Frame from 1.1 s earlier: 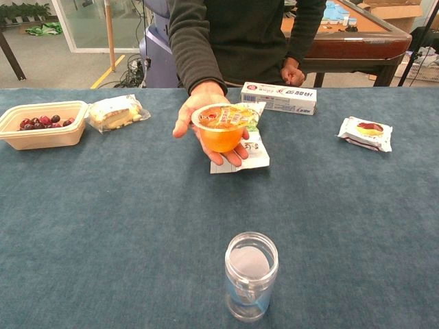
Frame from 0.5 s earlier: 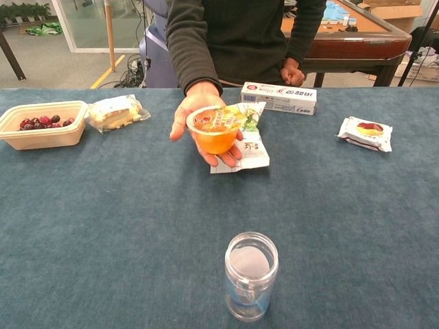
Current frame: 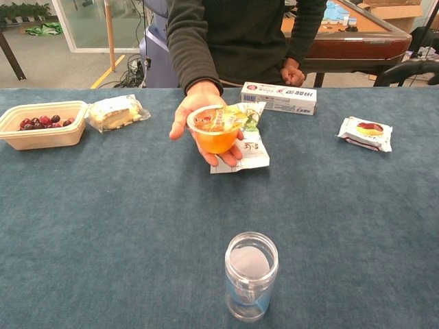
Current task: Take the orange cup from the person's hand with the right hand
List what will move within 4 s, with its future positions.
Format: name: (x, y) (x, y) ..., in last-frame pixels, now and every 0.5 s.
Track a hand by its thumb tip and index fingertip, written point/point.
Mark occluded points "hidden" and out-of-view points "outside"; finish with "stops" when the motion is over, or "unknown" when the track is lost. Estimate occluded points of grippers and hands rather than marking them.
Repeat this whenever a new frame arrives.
orange jelly cup: (216, 128) (217, 128) (217, 127) (215, 126) (235, 117) (270, 102) (308, 138) (321, 159) (334, 168)
robot hand: (438, 134)/(377, 81) (311, 148)/(258, 84) (241, 150)/(195, 93) (216, 143)/(183, 108) (231, 129)/(204, 104) (265, 113)/(237, 86) (303, 151)/(275, 126) (316, 172)/(289, 148) (333, 178)/(297, 134)
human hand on the left: (173, 138)/(215, 165) (172, 137)/(215, 165) (171, 138)/(215, 164) (169, 139)/(214, 163) (170, 138)/(214, 157) (171, 135)/(216, 148) stops

